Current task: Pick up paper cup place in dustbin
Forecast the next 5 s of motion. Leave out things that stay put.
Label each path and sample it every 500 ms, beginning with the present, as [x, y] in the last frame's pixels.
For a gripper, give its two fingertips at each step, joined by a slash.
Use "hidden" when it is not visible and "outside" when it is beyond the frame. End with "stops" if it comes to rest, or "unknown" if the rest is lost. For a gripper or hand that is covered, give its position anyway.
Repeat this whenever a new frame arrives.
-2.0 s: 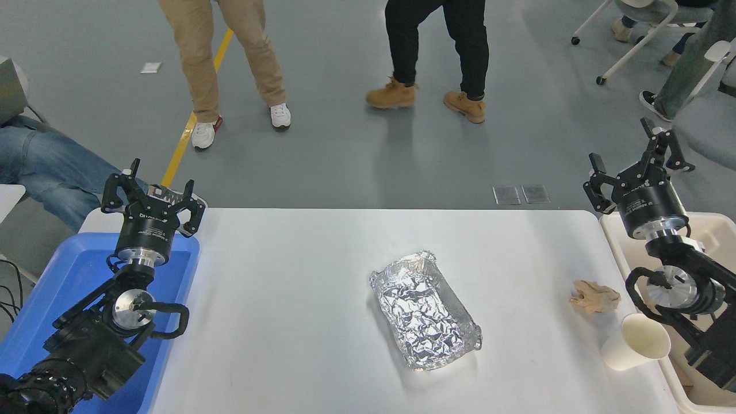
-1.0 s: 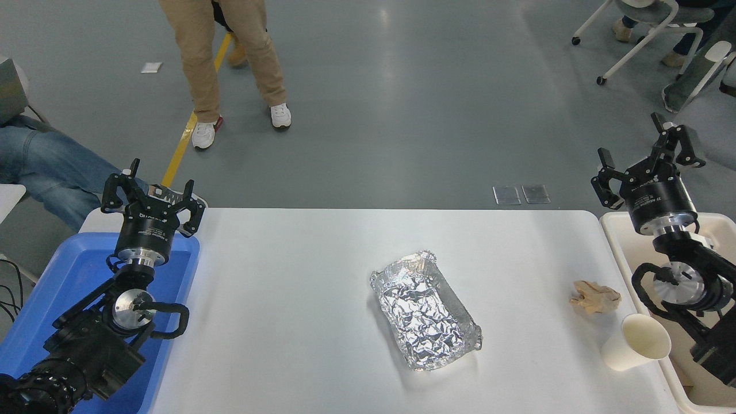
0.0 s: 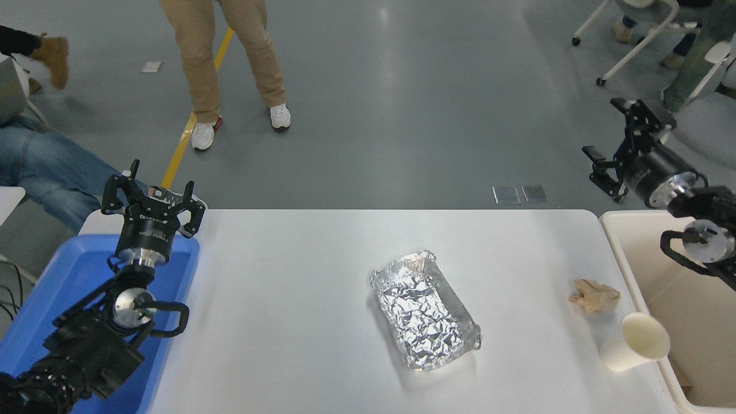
robot's right gripper: [612, 103]/[586, 147] outside/[521, 36] [580, 116]/[622, 138] [560, 159]/[603, 184] [564, 223]/[614, 240] [603, 266]/[658, 267] [621, 289]/[677, 290] [660, 316]/[718, 323] [655, 330]/[711, 339] [644, 344]/[693, 354] [662, 348]/[662, 348]

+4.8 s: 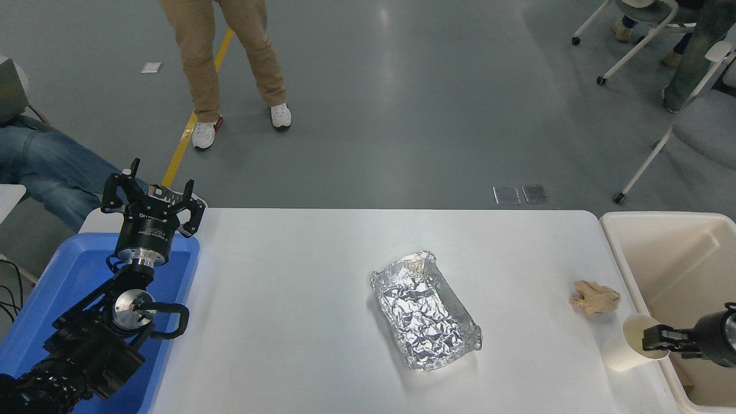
white paper cup: [636, 343] [643, 326] [637, 264] [619, 166] [654, 114] [696, 99] [731, 162] [728, 246] [708, 307] hidden hidden
robot's right gripper: [663, 350]/[663, 350] [660, 328]/[660, 328] [655, 266]/[655, 266] [636, 152]/[636, 152] [656, 110]/[656, 110] [734, 98]/[734, 98] outside outside [725, 297]/outside [713, 225]/outside [600, 123]/[634, 155]

